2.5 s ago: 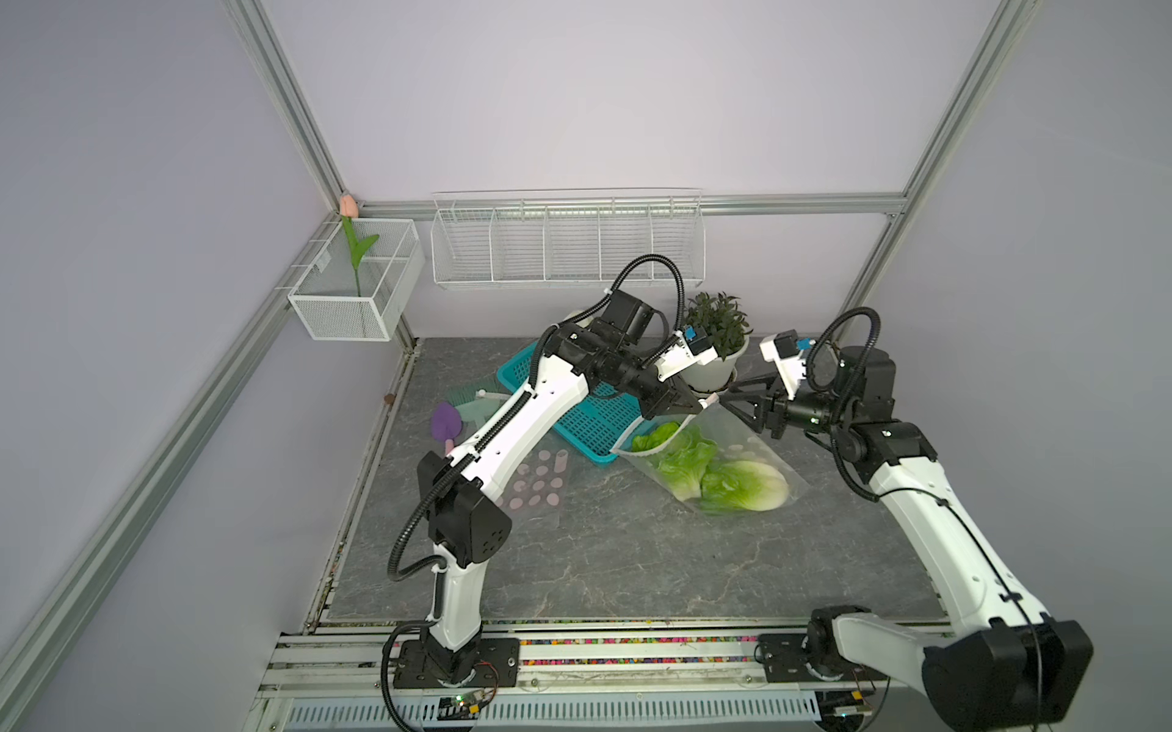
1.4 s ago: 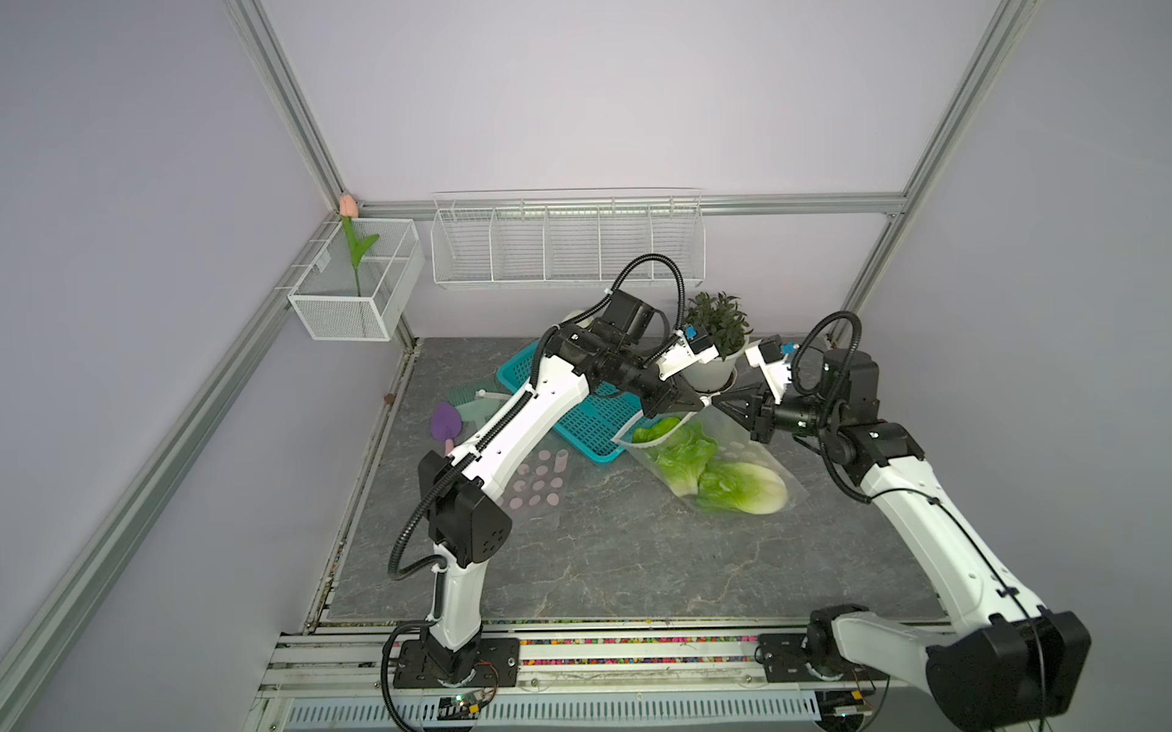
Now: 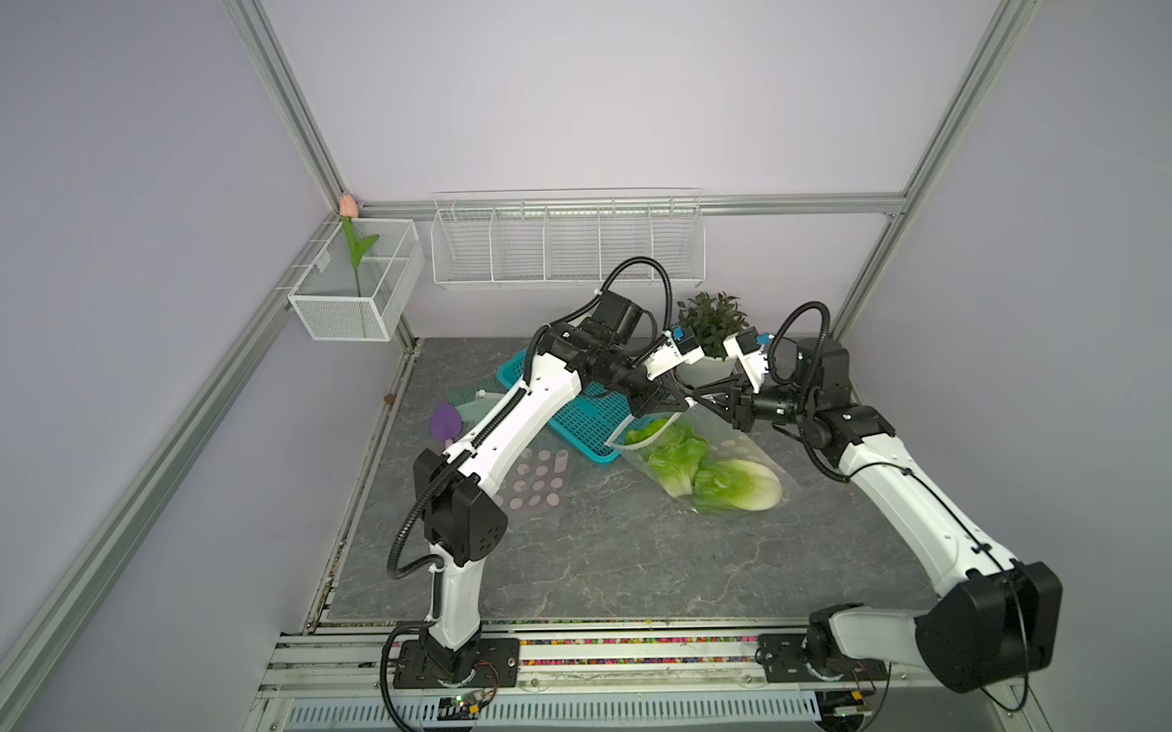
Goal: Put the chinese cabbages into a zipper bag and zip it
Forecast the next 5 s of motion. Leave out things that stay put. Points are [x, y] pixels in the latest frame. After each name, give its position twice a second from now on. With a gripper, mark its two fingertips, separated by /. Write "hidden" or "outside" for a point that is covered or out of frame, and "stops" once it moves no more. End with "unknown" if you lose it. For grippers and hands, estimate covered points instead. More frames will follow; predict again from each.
chinese cabbage: [672, 456] [670, 452] [669, 445] stops
robot's left gripper: [686, 405]/[687, 408] [686, 401]/[688, 404] [677, 397]/[681, 407] [666, 419]/[667, 421] [671, 413]/[672, 414] [672, 412]/[672, 413] [650, 390]/[657, 399] [669, 369]/[678, 395] [692, 380]/[695, 395] [695, 391]/[696, 398] [697, 391]/[698, 397]

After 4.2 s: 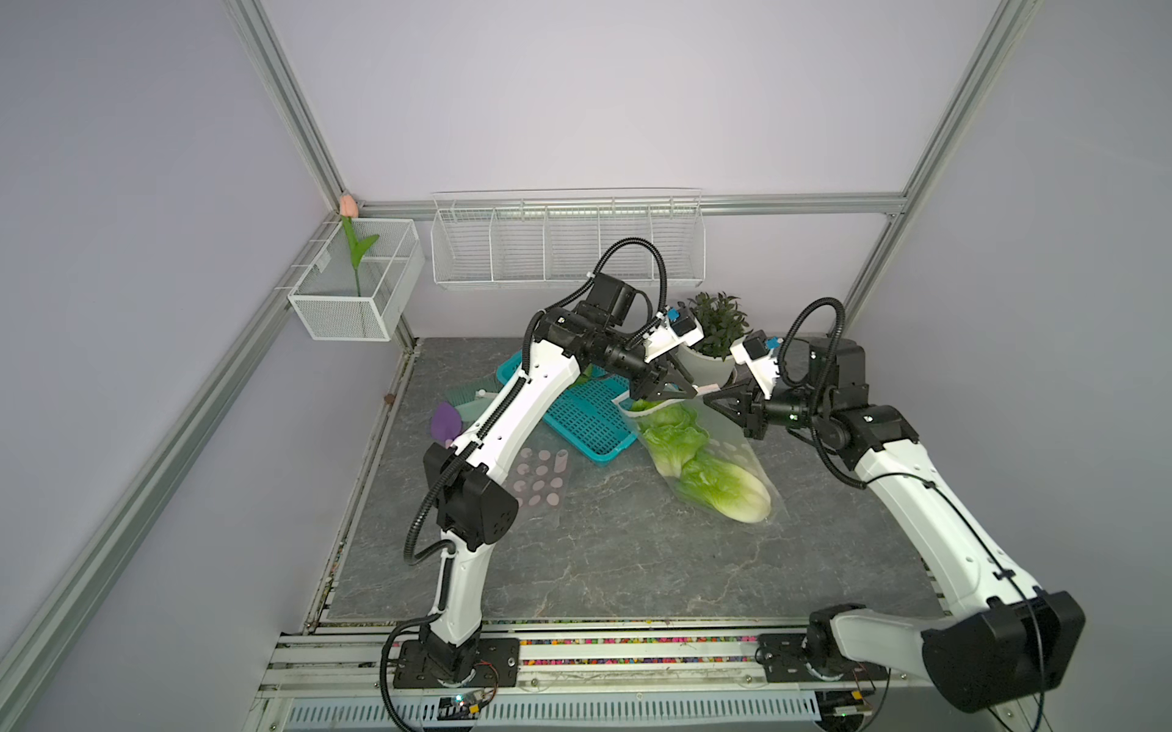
robot's left gripper: [694, 383]/[696, 396] [695, 390]/[696, 397] [697, 393]/[698, 396] [696, 392]/[696, 395] [684, 392]/[685, 395] [685, 404]/[686, 407] [685, 403]/[686, 406] [685, 403]/[686, 406] [683, 402]/[684, 404] [679, 397]/[680, 399] [671, 395]/[672, 398]
robot's right gripper: [703, 400]/[704, 399] [703, 400]/[704, 399] [704, 399]/[705, 398] [714, 393]/[715, 392] [726, 389]/[727, 388] [708, 391]/[721, 379] [694, 392]/[700, 386] [692, 394]/[699, 388] stops

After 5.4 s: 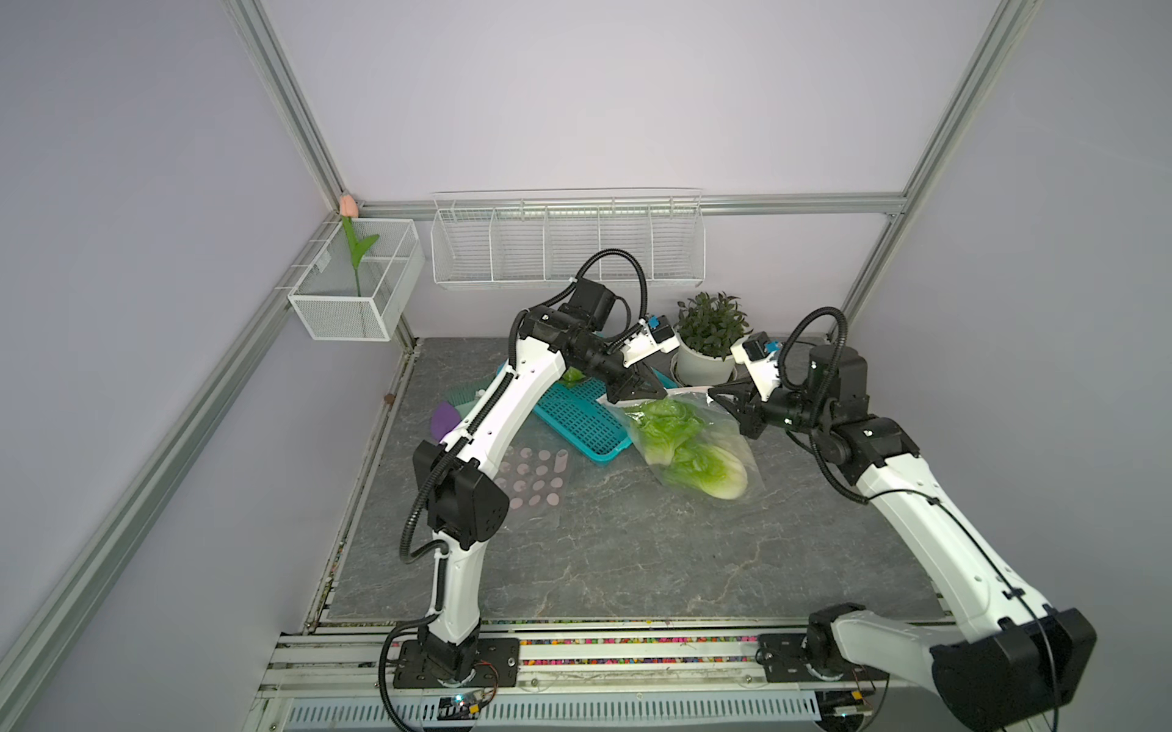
clear zipper bag: [687, 445] [696, 441] [723, 441] [761, 460] [775, 475] [795, 479] stops
chinese cabbage: [661, 430] [668, 427] [692, 431] [729, 447] [751, 444] [768, 443] [778, 445] stops
chinese cabbage: [707, 468] [706, 467] [731, 468] [777, 492] [777, 511] [797, 507] stops
zipper bag with pink dots: [511, 465] [511, 465] [511, 465] [511, 465] [511, 465] [511, 465] [511, 464] [507, 452] [498, 424] [589, 443] [648, 464]
robot's left gripper: [662, 392]/[663, 395] [636, 395]/[638, 398] [623, 394]/[625, 397] [673, 410]/[674, 414] [657, 382]/[674, 397] [489, 391]/[511, 388] [423, 501]/[458, 477] [471, 507]/[474, 504] [445, 410]/[447, 409] [615, 388]/[617, 388] [693, 463]/[695, 463]
robot's right gripper: [710, 391]/[711, 390] [735, 385]/[736, 384] [748, 384]/[749, 384] [780, 403]/[782, 402] [798, 390]/[801, 390] [723, 371]/[756, 364] [591, 449]/[617, 432] [580, 446]/[607, 431] [590, 442]/[616, 431] [659, 392]/[689, 396] [688, 389]/[716, 399]

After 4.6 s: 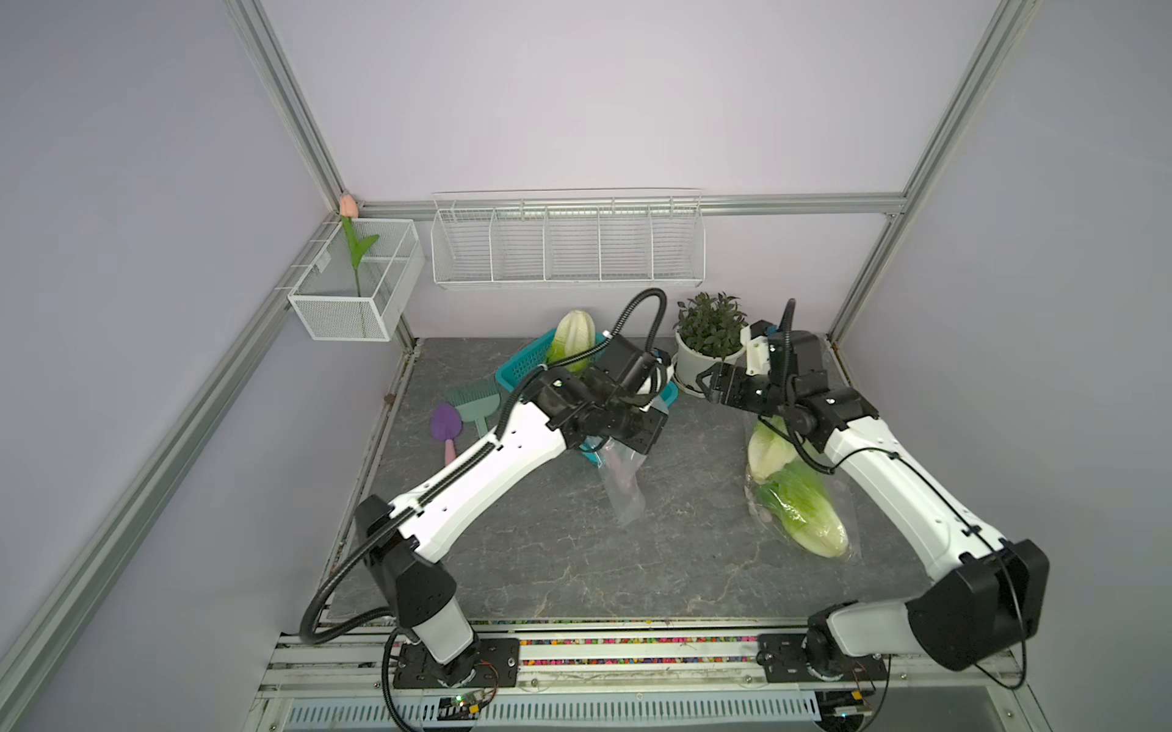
zipper bag with pink dots: [628, 457] [656, 467] [650, 467] [638, 440] [620, 400] [579, 397] [558, 442] [551, 490] stops
robot's left gripper: [650, 427]/[652, 428] [691, 475]/[693, 476] [682, 482]/[692, 490] [559, 400]/[600, 410] [469, 364]/[502, 345] [472, 350]/[498, 324] [543, 384]/[568, 368] [557, 441]/[575, 431] [551, 454]/[568, 445] [542, 461]/[559, 453] [543, 463]/[558, 455]
robot's right gripper: [696, 379]/[727, 387] [678, 397]/[706, 409] [660, 414]/[671, 420] [669, 392]/[670, 391] [613, 369]/[614, 368] [578, 349]/[579, 347] [594, 430]/[608, 423] [638, 425]/[663, 420] [588, 413]/[615, 412] [563, 427]/[583, 430] [570, 428]/[580, 430]

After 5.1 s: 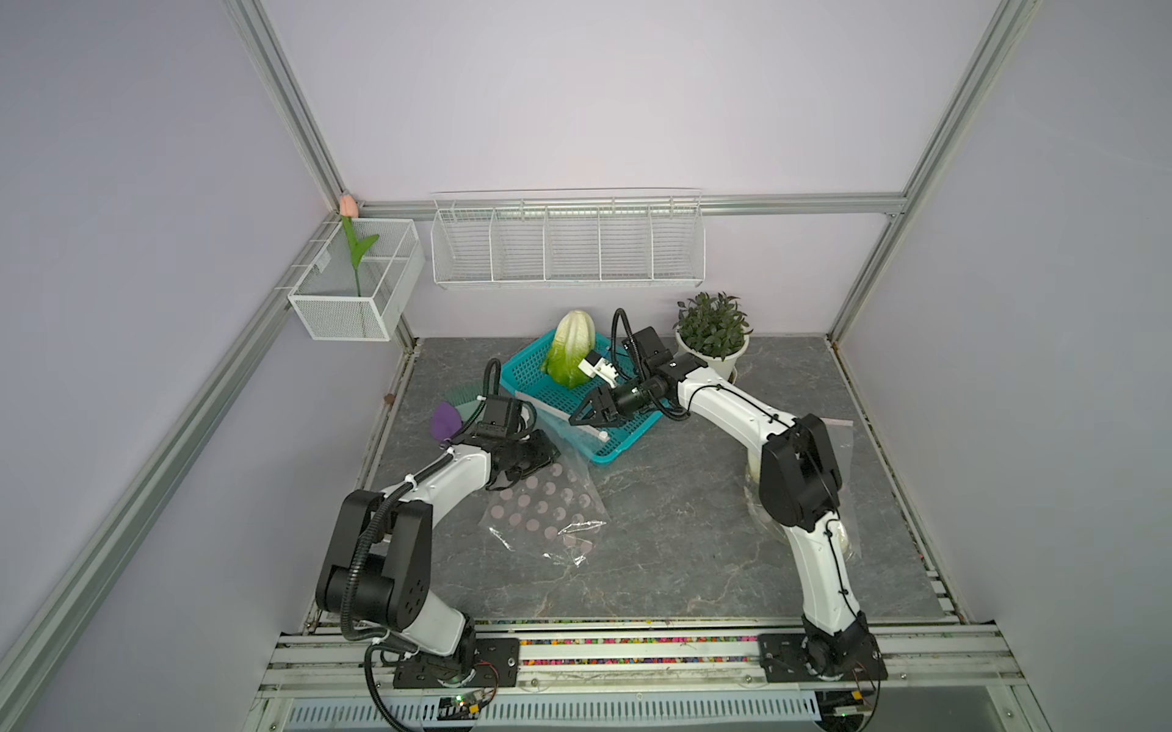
zipper bag with pink dots: [546, 483] [548, 485] [548, 479] [546, 476] [543, 476] [542, 478] [545, 474] [531, 456] [499, 456] [488, 464] [490, 459]
robot's left gripper: [543, 462]/[558, 453] [545, 459]/[560, 451] [525, 440]/[545, 425] [534, 422]/[545, 406] [532, 420]/[539, 410] [535, 415]/[536, 413] [552, 411]/[553, 410] [514, 410]/[516, 410] [522, 435]/[524, 435] [518, 417]/[520, 416] [522, 415]/[523, 414]
robot's right gripper: [570, 423]/[581, 425] [574, 442]/[579, 444] [591, 432]/[591, 431] [585, 444]/[586, 443] [582, 442]/[583, 441] [570, 472]/[582, 453] [558, 421]/[578, 413] [596, 424]/[602, 425] [588, 387]/[616, 391] [561, 368]/[593, 371] [569, 365]/[579, 366]

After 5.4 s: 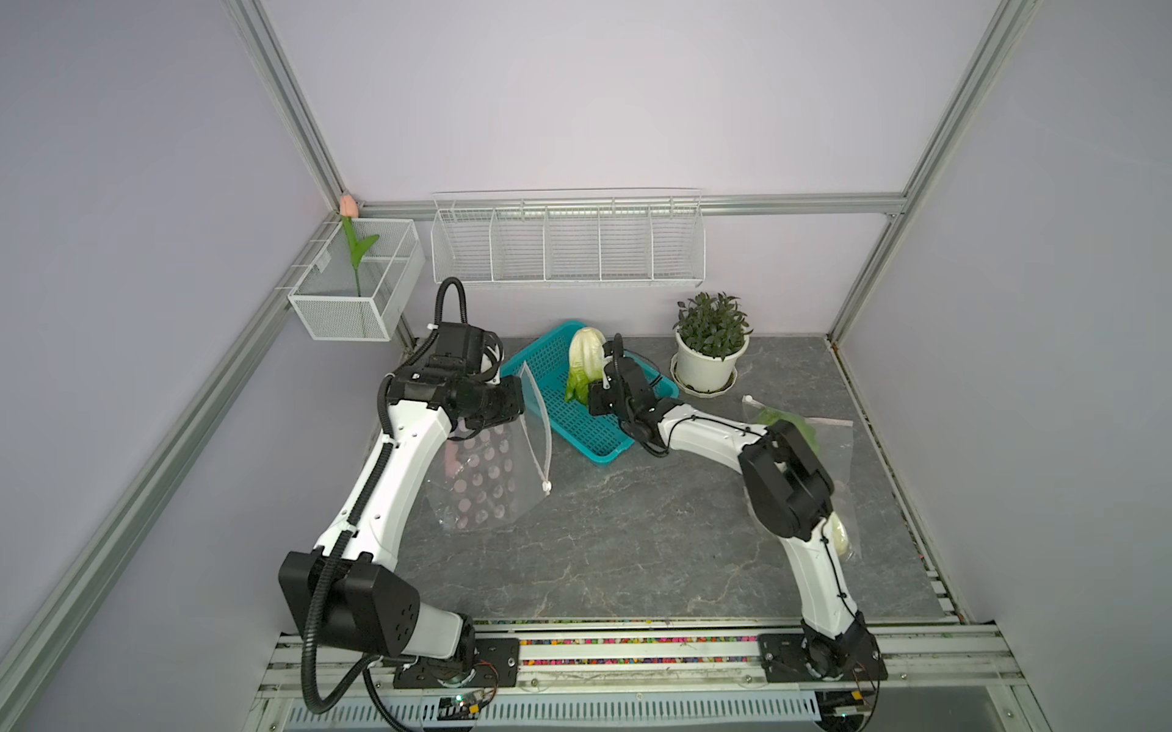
zipper bag with pink dots: [491, 456] [513, 449] [534, 438] [548, 447] [545, 448] [543, 440] [530, 428] [530, 426] [522, 431] [520, 425] [527, 438]
chinese cabbage: [588, 368] [594, 404] [596, 469] [607, 483] [608, 472] [609, 456] [598, 436] stops
robot's left gripper: [521, 409]/[523, 408] [554, 403]/[555, 403] [573, 408]/[574, 408] [593, 438]/[594, 438] [607, 444]/[608, 444] [595, 430]/[596, 430] [585, 418]/[586, 418] [592, 421]/[594, 420] stops
robot's right gripper: [589, 384]/[595, 384] [607, 432]/[611, 430] [609, 493]/[613, 492] [624, 491]/[628, 491] [610, 474]/[613, 475] [619, 463]/[623, 460] [605, 434]/[609, 431] [601, 437]/[613, 429] [596, 435]/[625, 426] [608, 433]/[632, 443] [605, 420]/[607, 421]

